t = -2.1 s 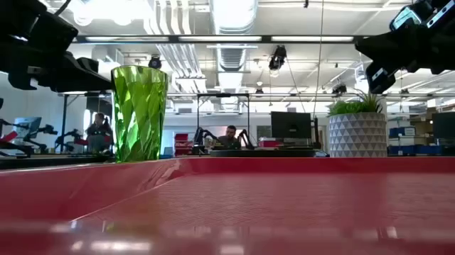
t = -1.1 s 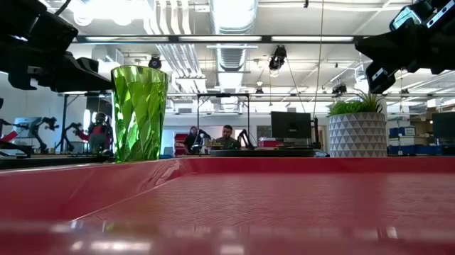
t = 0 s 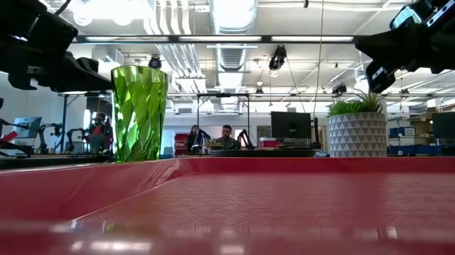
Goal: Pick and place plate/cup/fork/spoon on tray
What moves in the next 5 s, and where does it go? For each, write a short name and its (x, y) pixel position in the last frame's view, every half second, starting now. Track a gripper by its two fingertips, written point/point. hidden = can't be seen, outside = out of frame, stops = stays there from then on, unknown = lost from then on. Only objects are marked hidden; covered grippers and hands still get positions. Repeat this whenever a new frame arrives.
robot's left gripper: (114, 80)/(114, 80) (114, 80)/(114, 80) (114, 80)/(114, 80) (116, 51)/(116, 51) (126, 25)/(126, 25) outside outside outside outside outside outside
robot's right gripper: (358, 50)/(358, 50) (358, 33)/(358, 33) (352, 30)/(352, 31) (351, 29)/(351, 29) (351, 29)/(351, 30) outside outside (294, 14)/(296, 20) (277, 72)/(278, 76) (276, 121)/(277, 124) (273, 133)/(274, 135)

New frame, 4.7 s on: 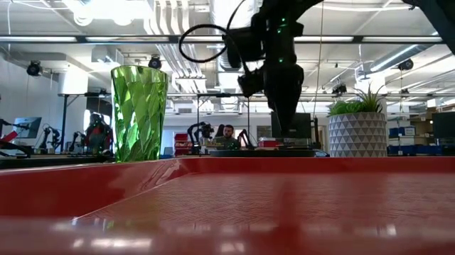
black plate: (261, 155) (261, 155) (261, 155) (261, 155) (261, 155) (263, 154) (272, 134) (293, 110) (355, 91) (416, 72) (432, 100)
robot's right gripper: (279, 133)/(279, 136) (269, 140)/(269, 142) (270, 161)/(269, 160) (266, 157)/(267, 156) (262, 160)/(263, 160) (264, 170)/(265, 170) (262, 143)/(262, 143) (272, 73)/(272, 73) (306, 17)/(306, 18) outside outside

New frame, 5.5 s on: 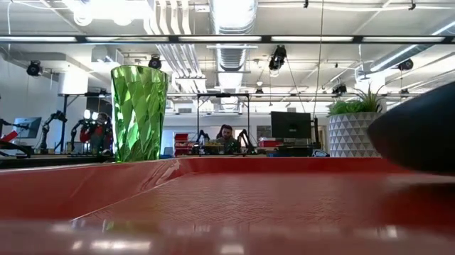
black plate: (448, 127) (430, 138) (415, 126) (411, 145) (412, 160) stops
robot's right gripper: outside outside outside outside (385, 34)/(393, 54) outside outside (193, 3)/(197, 14) (190, 42)/(194, 52) (177, 40)/(183, 57) (165, 57)/(172, 73)

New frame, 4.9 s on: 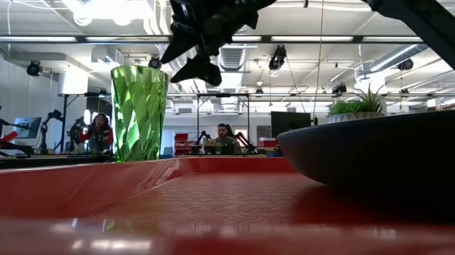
green faceted cup: (139, 115) (139, 115) (139, 115) (141, 114) (146, 110) (167, 86) (210, 53) (218, 63) (218, 93) stops
robot's right gripper: (165, 58)/(172, 75) (160, 67)/(167, 83) (158, 72)/(165, 87) (157, 79)/(164, 93) (160, 86)/(161, 87) (167, 67)/(167, 67) (216, 33)/(216, 33) (221, 47)/(221, 47) (217, 82)/(217, 82) (223, 81)/(224, 81) (220, 72)/(224, 77)

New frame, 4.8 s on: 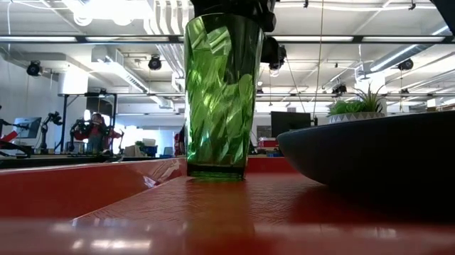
black plate: (412, 160) (412, 160) (412, 160) (412, 160) (412, 160) (412, 160) (412, 160) (398, 159) (370, 153) stops
green faceted cup: (221, 95) (216, 96) (216, 96) (216, 96) (216, 96) (216, 96) (216, 96) (197, 96) (176, 106) stops
red tray: (242, 205) (242, 205) (242, 205) (242, 205) (242, 205) (242, 205) (242, 205) (236, 205) (232, 199) stops
robot's right gripper: (226, 82)/(229, 85) (209, 52)/(214, 59) (248, 31)/(250, 33) (296, 83)/(296, 83) (346, 78)/(346, 78) (426, 113)/(426, 113) (401, 140)/(401, 140) (340, 175)/(340, 175) (294, 162)/(294, 162) (288, 129)/(288, 129) (397, 120)/(397, 120)

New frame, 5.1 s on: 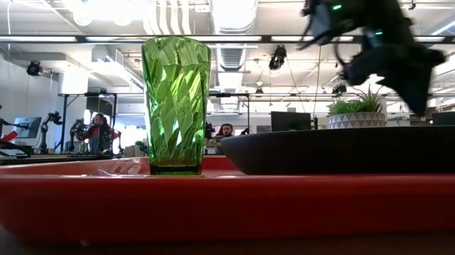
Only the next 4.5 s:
black plate: (370, 153) (370, 153) (370, 153) (354, 152) (333, 151) (296, 151) (265, 151) stops
green faceted cup: (176, 106) (176, 106) (176, 106) (163, 106) (148, 107) (127, 107) (112, 108) stops
red tray: (232, 199) (232, 199) (232, 199) (228, 197) (226, 195) (225, 192) stops
robot's left gripper: outside outside outside outside outside outside outside (95, 9)/(99, 3) (78, 61)/(84, 57) (71, 90)/(86, 87)
robot's right gripper: (422, 121)/(422, 121) outside outside outside outside outside outside (326, 26)/(327, 26) outside outside

